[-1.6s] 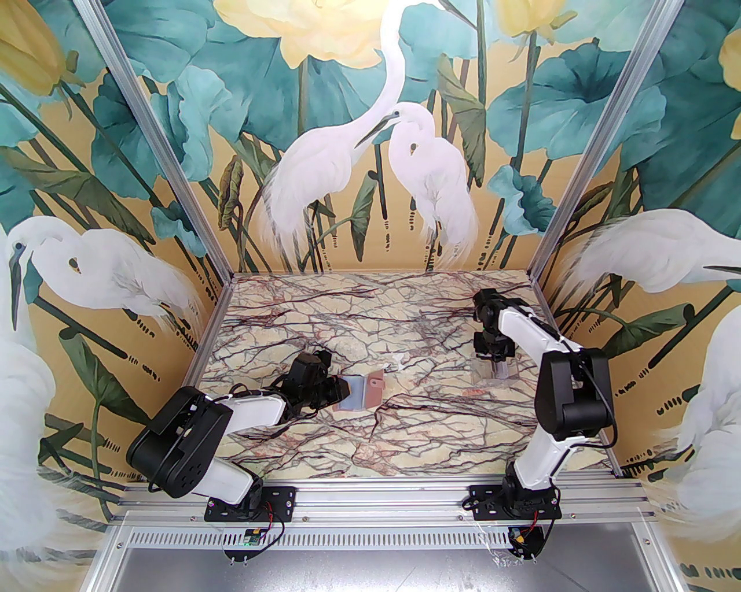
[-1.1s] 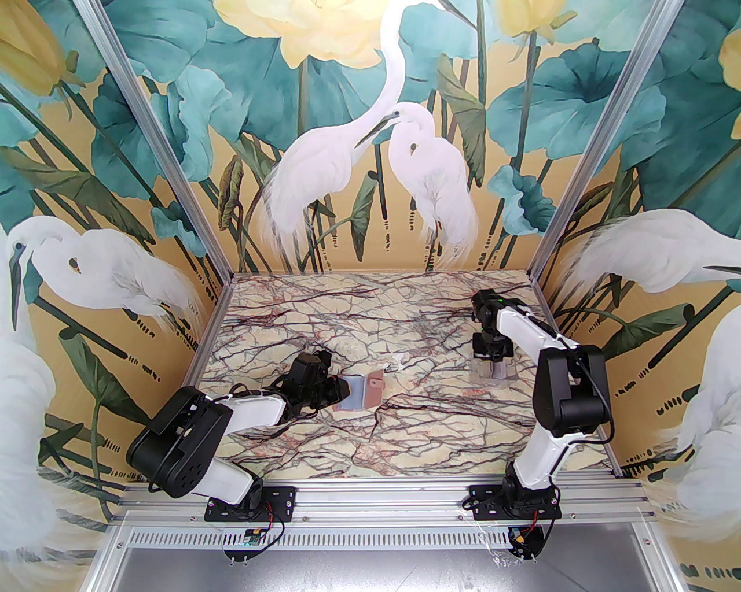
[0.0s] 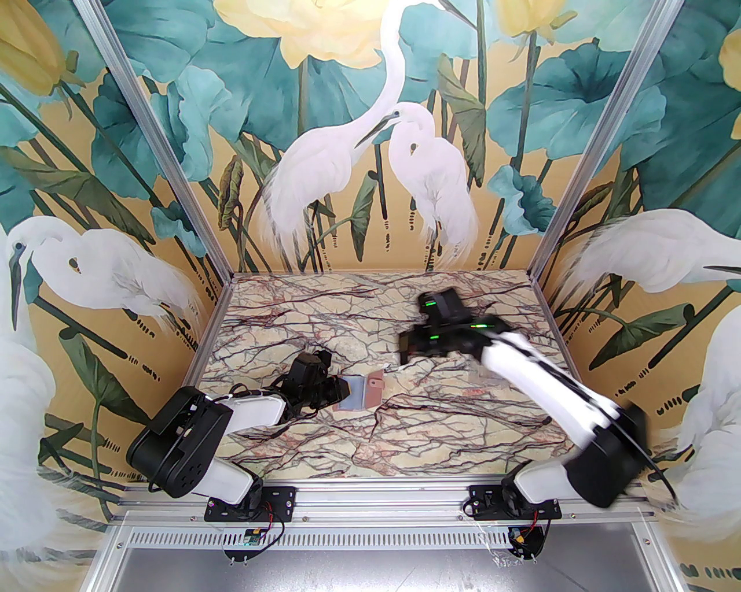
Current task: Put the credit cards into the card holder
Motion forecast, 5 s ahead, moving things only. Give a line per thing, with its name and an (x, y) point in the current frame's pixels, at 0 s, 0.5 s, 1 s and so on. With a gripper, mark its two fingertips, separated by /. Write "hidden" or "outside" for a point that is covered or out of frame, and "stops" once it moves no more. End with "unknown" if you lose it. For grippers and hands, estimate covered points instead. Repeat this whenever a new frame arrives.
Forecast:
black credit card: (403, 348) (391, 364) (380, 380) (370, 393) (370, 393) (369, 392) (367, 387) stops
right gripper: (406, 345)/(406, 349) (395, 359)/(396, 364) (384, 374)/(385, 379) (375, 386)/(376, 391) (375, 386)/(376, 391) (374, 385)/(375, 389) stops

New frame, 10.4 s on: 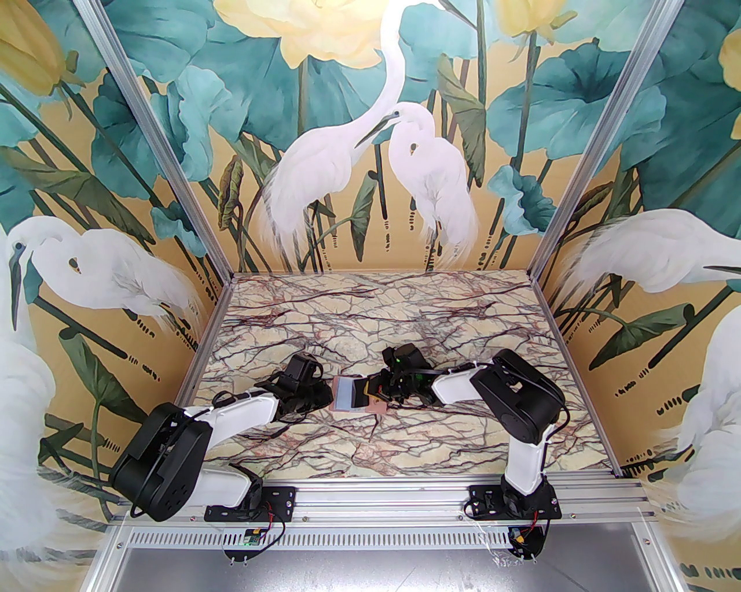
pink card holder: (358, 394) (359, 394) (360, 394) (361, 394) (364, 394) (369, 395) stops

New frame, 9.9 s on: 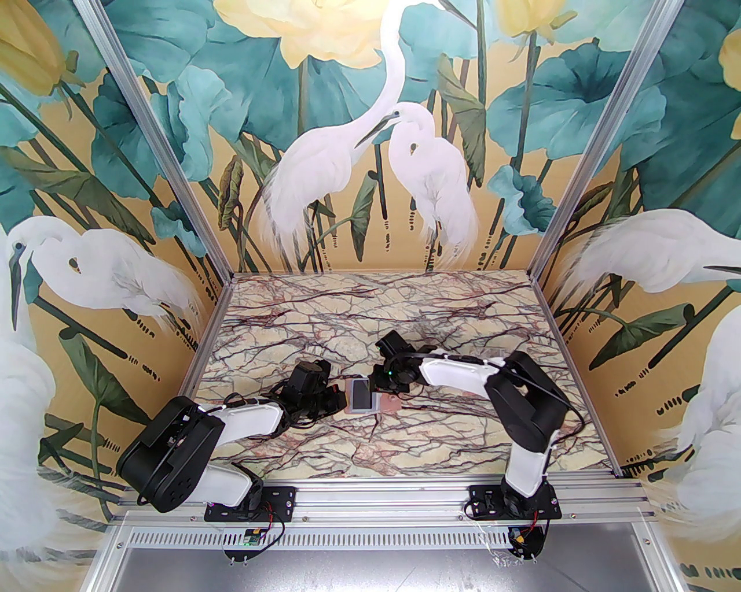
left gripper: (345, 399)/(345, 405) (345, 399)/(345, 405) (345, 399)/(345, 405) (345, 399)/(345, 405) (345, 399)/(345, 405) (343, 393)/(344, 402) (350, 384)/(351, 398) stops

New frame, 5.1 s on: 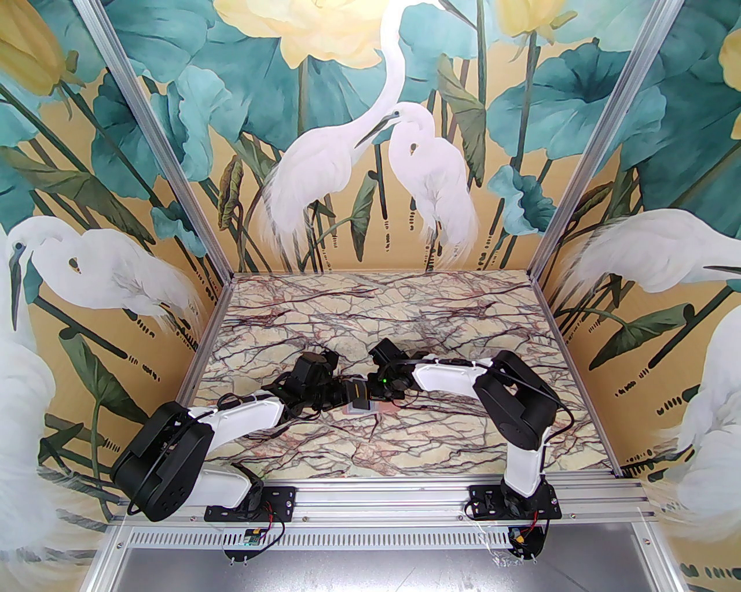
black credit card: (360, 394) (365, 394) (370, 394) (376, 389) (382, 382) (391, 392) stops
left gripper: (355, 385)/(357, 398) (359, 384)/(361, 396) (364, 381)/(366, 394) (373, 376)/(375, 388) (383, 371)/(385, 384) (391, 373)/(392, 386) (380, 374)/(381, 388) (361, 386)/(363, 399) (354, 392)/(356, 404) stops
right gripper: (368, 392)/(369, 398) (374, 391)/(375, 397) (378, 390)/(379, 396) (385, 386)/(386, 392) (396, 380)/(397, 386) (403, 378)/(404, 384) (402, 371)/(403, 377) (406, 365)/(408, 370) (424, 361)/(425, 366) (449, 359)/(451, 364) (464, 357)/(467, 363)

